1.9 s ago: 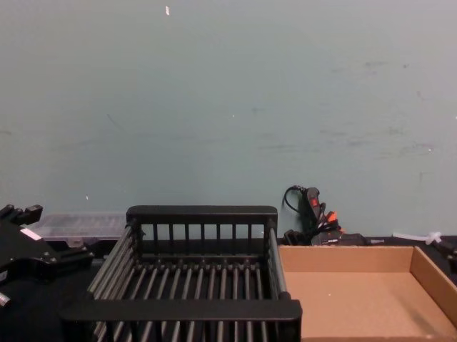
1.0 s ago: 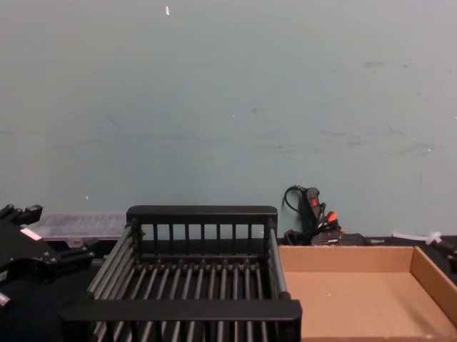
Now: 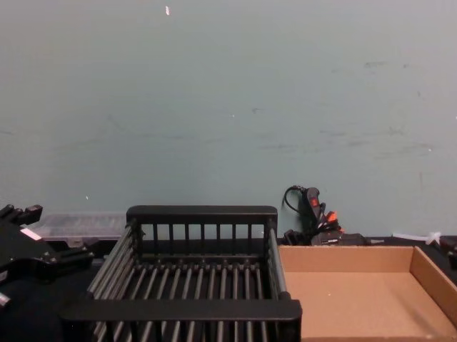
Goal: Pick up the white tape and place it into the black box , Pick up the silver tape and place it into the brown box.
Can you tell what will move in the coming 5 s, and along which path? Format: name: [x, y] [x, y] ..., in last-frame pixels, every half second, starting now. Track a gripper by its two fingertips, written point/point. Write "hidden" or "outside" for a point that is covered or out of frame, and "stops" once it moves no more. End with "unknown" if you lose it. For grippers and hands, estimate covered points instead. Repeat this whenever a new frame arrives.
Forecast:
right gripper: [441, 246]/[456, 231] [447, 252]/[456, 236] [451, 256]/[456, 241] outside outside outside outside outside outside outside outside

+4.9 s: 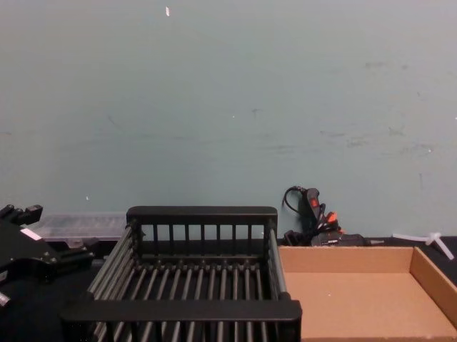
silver tape roll: hidden hidden [446, 293] [422, 274] [392, 267] [368, 277] [364, 291] [368, 298] stops
right gripper: outside outside [454, 274]/[456, 270] [429, 256]/[436, 253] [397, 251]/[406, 247] [372, 261]/[380, 258] [358, 266]/[374, 260] [350, 267]/[383, 256] [344, 269]/[389, 254] [346, 264]/[395, 246] [353, 254]/[403, 232]

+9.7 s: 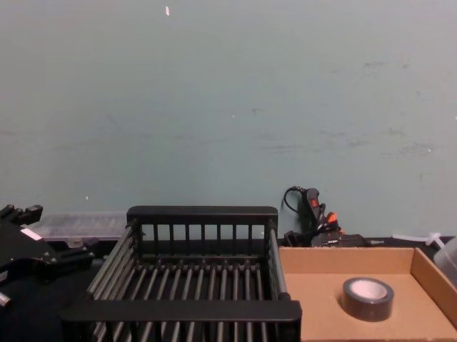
white tape roll: hidden hidden hidden hidden [306, 341] [300, 320] [278, 257] [244, 226] [221, 243] [212, 254] [218, 288]
right gripper: outside outside outside outside [327, 333]/[336, 326] [319, 294]/[327, 288] [293, 231]/[300, 225] [260, 207]/[267, 202] [237, 226]/[243, 221] [228, 236]/[234, 232] [219, 240]/[241, 228]

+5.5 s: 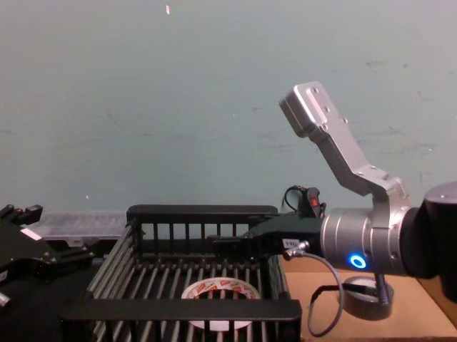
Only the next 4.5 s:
right gripper: [212, 247]/[251, 220] [212, 249]/[254, 219] [234, 212]/[282, 189] [301, 224]/[352, 203] [368, 237]/[421, 217] [395, 245]/[450, 226] [396, 250]/[451, 231] [397, 254]/[451, 235] stops

